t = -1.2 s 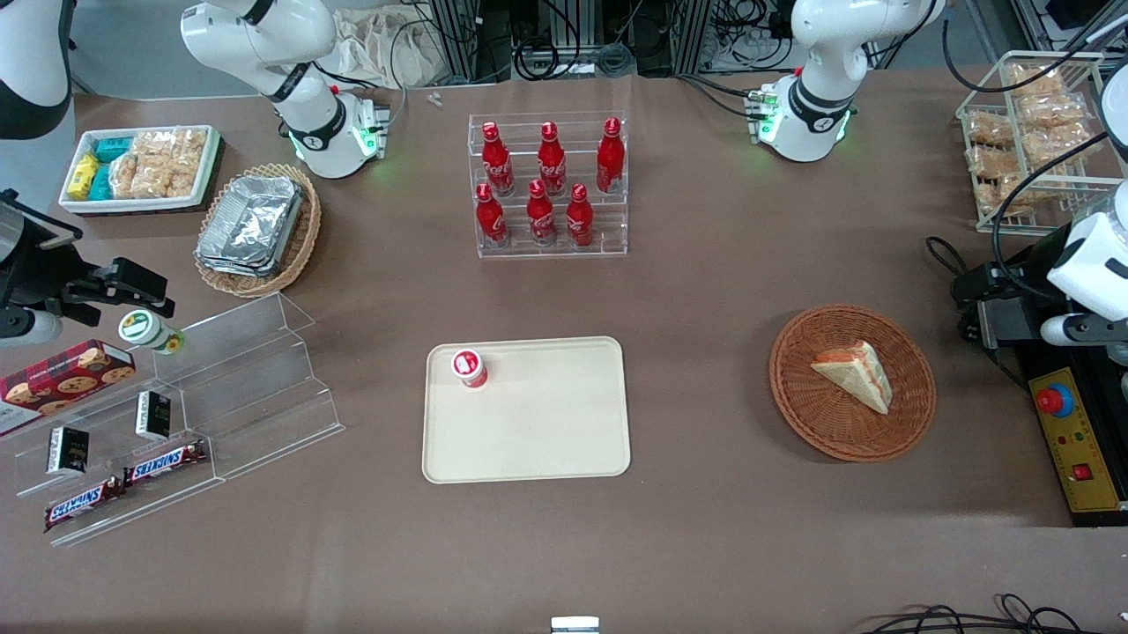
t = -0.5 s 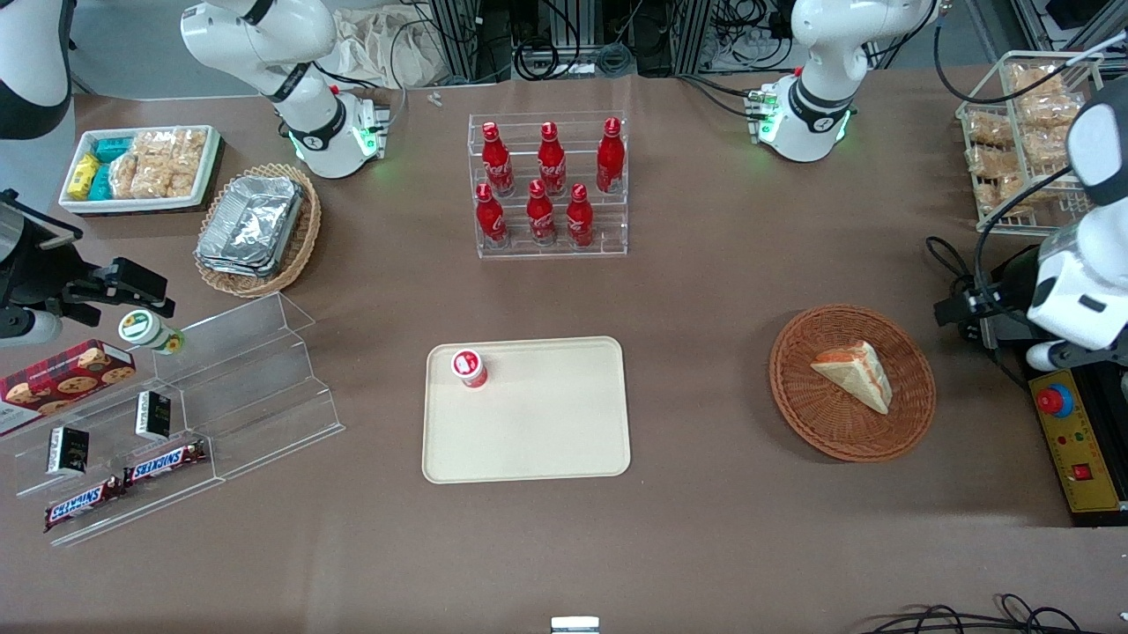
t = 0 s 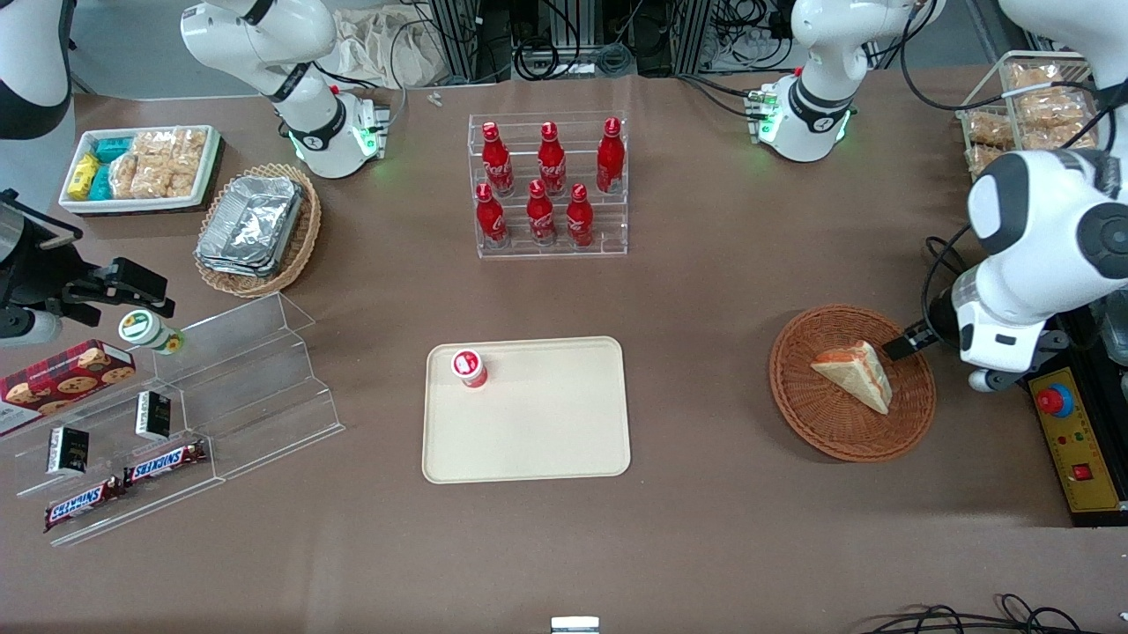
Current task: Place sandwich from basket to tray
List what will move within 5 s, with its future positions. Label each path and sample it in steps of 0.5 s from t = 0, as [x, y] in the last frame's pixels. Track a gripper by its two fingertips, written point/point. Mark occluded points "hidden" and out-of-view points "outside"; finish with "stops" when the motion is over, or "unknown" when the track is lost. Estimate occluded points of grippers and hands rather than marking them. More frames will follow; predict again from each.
triangular sandwich: [855, 375] [855, 375] [855, 375] [855, 375] [858, 374] [882, 360] [900, 336] [739, 325] [624, 357] [609, 375] [606, 387]
gripper: [891, 352]/[935, 324] [861, 377]/[898, 348] [850, 381]/[884, 352] [840, 379]/[871, 350] [846, 373]/[858, 361] [873, 356]/[885, 345] [893, 324]/[905, 318] [722, 297]/[736, 296] [616, 328]/[627, 329] [609, 357]/[619, 359] [602, 368]/[612, 370]

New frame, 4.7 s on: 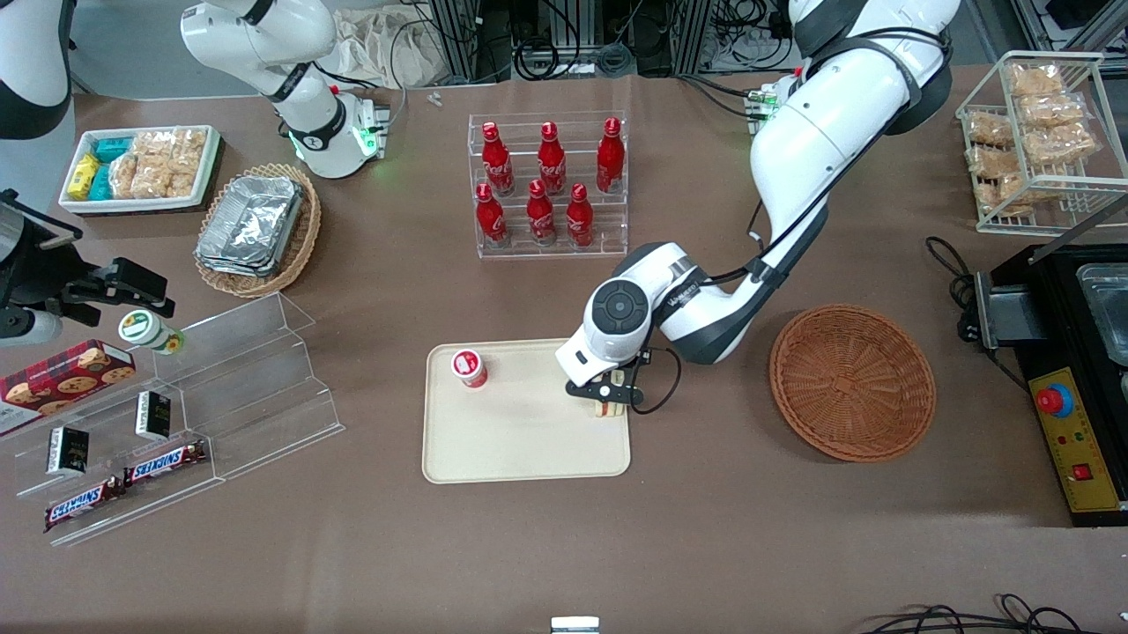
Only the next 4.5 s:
gripper: [605, 362]/[614, 364] [601, 373]/[611, 375] [593, 376]/[614, 379] [594, 385]/[643, 389] [669, 387]/[726, 381] [784, 362]/[845, 349] [880, 356]/[942, 336] [924, 341]/[991, 330] [963, 319]/[1032, 309] [955, 298]/[1025, 288]

